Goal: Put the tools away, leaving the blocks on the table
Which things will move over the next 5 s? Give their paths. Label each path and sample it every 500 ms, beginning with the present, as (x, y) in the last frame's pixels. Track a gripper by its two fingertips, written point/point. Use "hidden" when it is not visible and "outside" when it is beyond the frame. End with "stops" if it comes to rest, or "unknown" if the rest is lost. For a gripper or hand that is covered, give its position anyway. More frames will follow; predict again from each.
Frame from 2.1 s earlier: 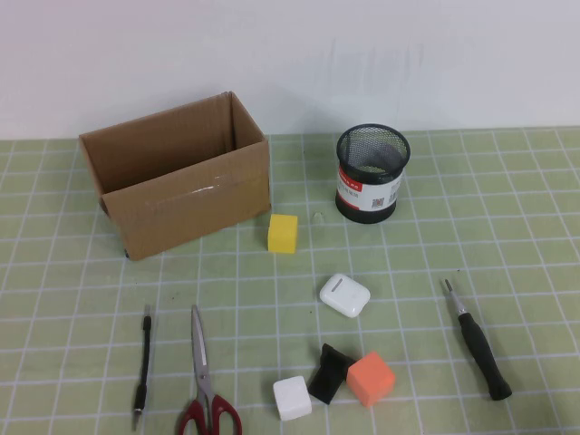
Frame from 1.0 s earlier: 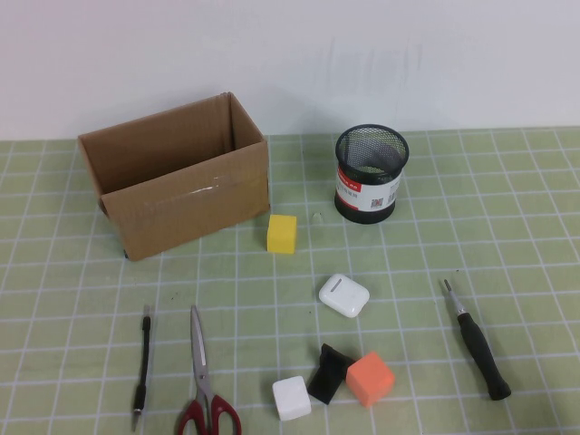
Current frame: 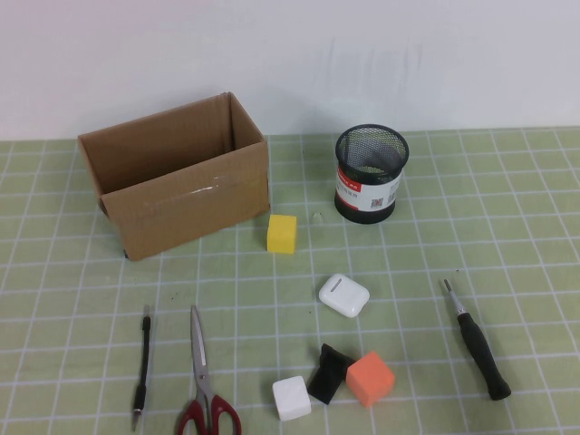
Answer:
black-handled screwdriver: (478, 345) (478, 345) (478, 345) (478, 345) (478, 345) (478, 345) (478, 345) (478, 345) (479, 345) (481, 343) (445, 238)
robot's right gripper: outside outside outside outside outside (505, 286)/(512, 283) (472, 324)/(500, 315) (457, 331)/(483, 323) (459, 347)/(477, 341) (470, 340)/(470, 340) (456, 186)/(456, 186)

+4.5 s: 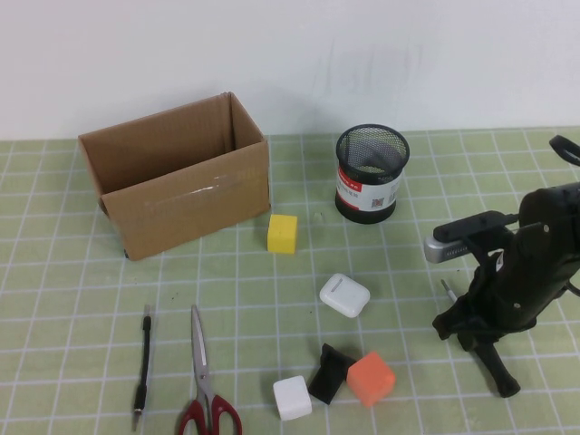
black-handled screwdriver: (481, 343) (445, 238) (409, 133) (381, 107) (363, 139) (366, 156) (372, 158) stops
robot's right gripper: (470, 340)/(470, 340) (456, 186)/(456, 186) (422, 91)/(422, 91) (369, 112)/(370, 112) (356, 117)/(378, 108) (375, 67)/(397, 58) (501, 52)/(501, 52) (517, 78)/(518, 78) (550, 102)/(550, 102) outside outside

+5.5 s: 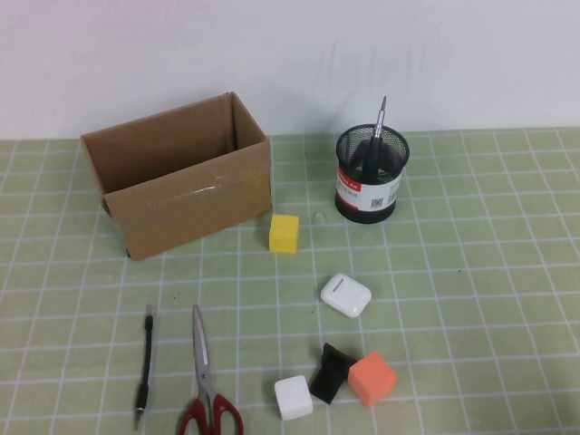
robot's left gripper: outside outside outside outside outside outside outside (128, 318)/(128, 318) (193, 367)/(195, 366) (188, 365)/(208, 361) (192, 353)/(215, 349)

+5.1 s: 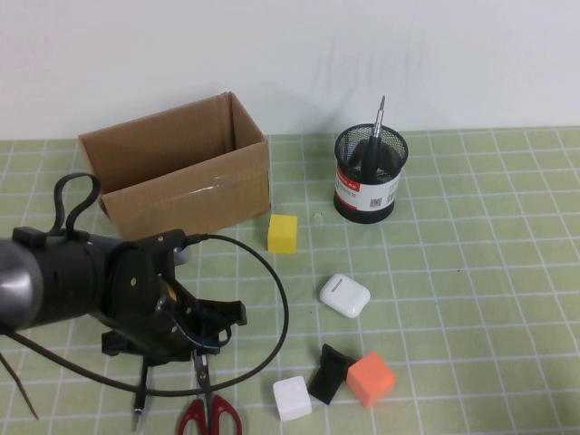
red-handled scissors: (206, 388) (206, 389) (206, 389) (203, 388) (197, 386) (192, 384) (196, 381) (205, 383) stops
robot's left gripper: (192, 353)/(215, 348) (185, 363)/(209, 360) (187, 362)/(211, 358) (202, 353)/(210, 351) (205, 354)/(211, 354) (201, 345)/(207, 345) (200, 330)/(203, 330) (202, 327)/(203, 327) (195, 341)/(235, 344) (197, 382)/(219, 383) (203, 388)/(211, 389)

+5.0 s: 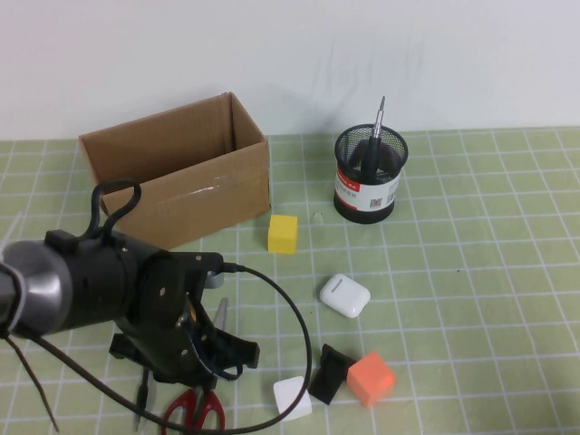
red-handled scissors: (202, 382) (194, 339) (192, 259) (179, 155) (150, 136) hidden (145, 188) stops
robot's left gripper: (203, 388)/(211, 389) (202, 373)/(211, 374) (193, 241)/(201, 246) (152, 136)/(160, 143) (152, 123)/(159, 129) (153, 134)/(157, 138) (106, 81)/(107, 82) (52, 232)/(53, 232) (106, 308)/(106, 308) (106, 311)/(132, 309) (136, 323)/(160, 321)

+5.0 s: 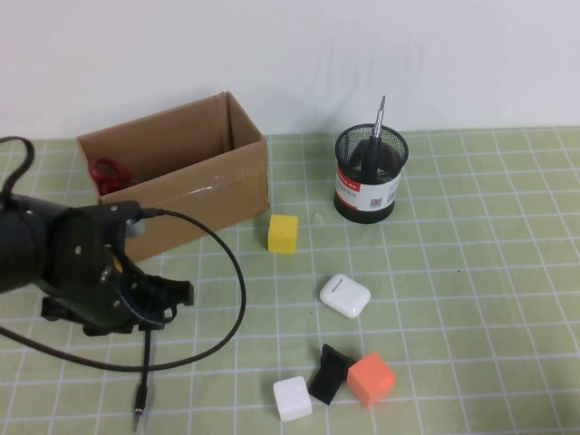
thin black flexible driver shaft: (144, 369) (146, 369) (149, 368) (153, 359) (169, 314) (237, 232) (289, 135) (316, 141) (343, 147) (364, 152) (364, 153)
robot's left gripper: (136, 323)/(160, 321) (146, 324)/(169, 321) (157, 319)/(161, 319) (160, 317)/(163, 317) (172, 258)/(174, 258) (251, 183)/(253, 184) (300, 85)/(302, 86) (369, 39)/(371, 40) (379, 62)/(381, 63) (370, 61)/(386, 69) (364, 59)/(366, 61)

